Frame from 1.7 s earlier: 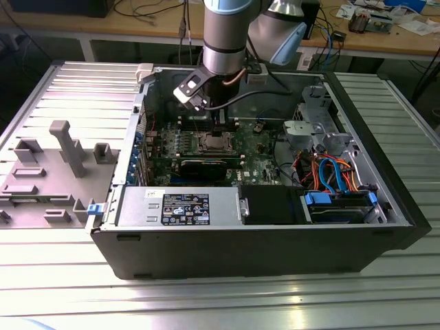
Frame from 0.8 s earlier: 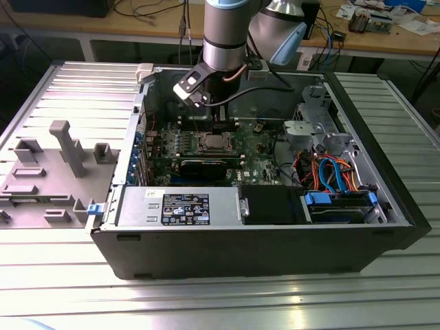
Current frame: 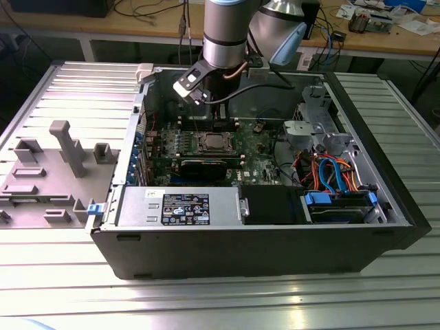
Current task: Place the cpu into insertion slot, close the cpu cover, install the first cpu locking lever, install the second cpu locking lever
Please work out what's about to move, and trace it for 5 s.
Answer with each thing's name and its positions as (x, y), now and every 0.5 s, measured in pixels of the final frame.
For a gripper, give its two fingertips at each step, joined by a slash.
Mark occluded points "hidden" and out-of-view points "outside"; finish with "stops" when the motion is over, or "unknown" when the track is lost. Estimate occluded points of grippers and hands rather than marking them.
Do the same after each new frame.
gripper: (217, 133)/(217, 133) (217, 132)/(217, 132) (217, 131)/(217, 130) (217, 129)/(217, 129) (218, 128)/(218, 127) (218, 126)/(218, 125) (218, 123)/(218, 123) stops

